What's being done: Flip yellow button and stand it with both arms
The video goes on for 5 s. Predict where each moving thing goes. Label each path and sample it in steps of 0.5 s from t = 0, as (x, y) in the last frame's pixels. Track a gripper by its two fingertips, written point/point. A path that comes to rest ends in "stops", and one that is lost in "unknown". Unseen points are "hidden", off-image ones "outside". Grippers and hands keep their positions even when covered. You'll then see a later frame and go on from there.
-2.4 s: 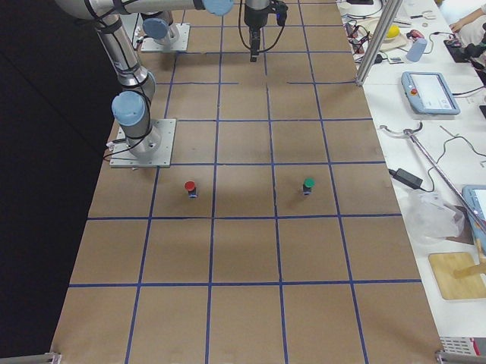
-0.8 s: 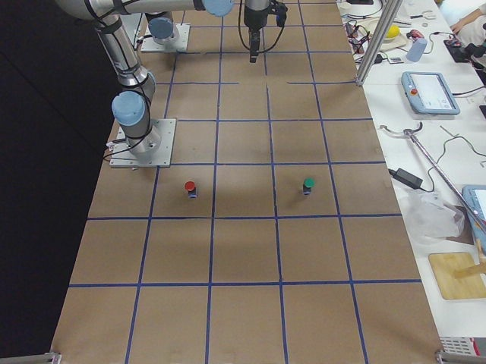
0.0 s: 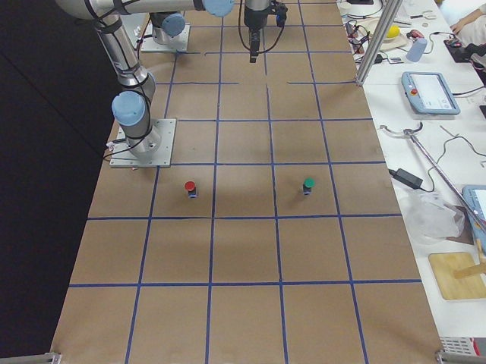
robot's left gripper: outside outside outside outside/(250, 3) (248, 2)/(249, 7) (248, 3)/(249, 8) (248, 4)/(248, 8) (248, 3)/(248, 6) (253, 8)/(254, 10) (259, 16)/(264, 15) (266, 11)/(273, 7)
robot's right gripper: (252, 46)/(253, 62) (252, 46)/(252, 61) (252, 45)/(252, 61) (252, 45)/(252, 61) (252, 45)/(252, 61) (252, 45)/(252, 61) (252, 45)/(252, 61) (252, 45)/(252, 61) (253, 45)/(253, 61) (257, 43)/(252, 62) (262, 28)/(251, 50)

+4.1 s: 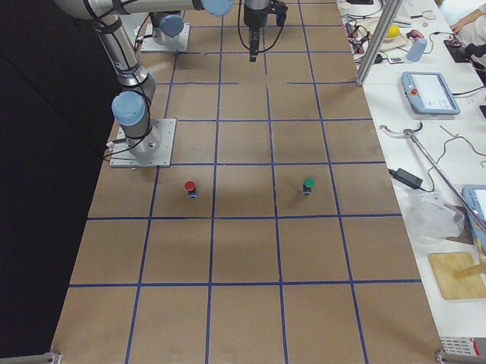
robot's left gripper: (254, 9)/(256, 11) (260, 16)/(265, 15) (266, 9)/(274, 4) (264, 2)/outside (261, 1)/outside outside outside outside outside outside (259, 6)/outside
robot's right gripper: (253, 45)/(253, 61) (257, 42)/(251, 61) (265, 25)/(252, 47) (273, 5)/(256, 24) (280, 0)/(261, 17) outside/(260, 15) outside/(260, 8) outside/(263, 4) outside/(262, 2) (269, 1)/(261, 10) (259, 48)/(253, 57)

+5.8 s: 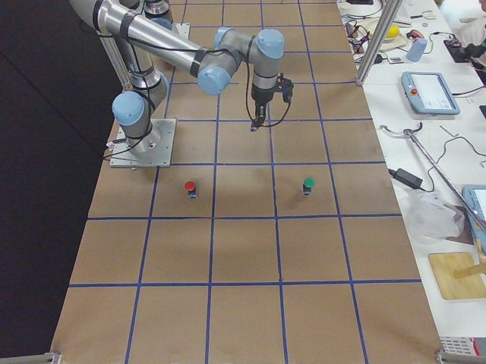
yellow push button: (256, 124) (254, 154) (253, 183) (251, 184) stops
robot's right gripper: (257, 118)/(258, 126) (256, 157)/(257, 165) (251, 179)/(252, 187) (246, 182)/(247, 191) (241, 163)/(244, 184) (242, 136)/(246, 158) (247, 105)/(250, 127) (258, 67)/(258, 87) (256, 47)/(256, 64) (258, 45)/(259, 60) (259, 46)/(260, 60)

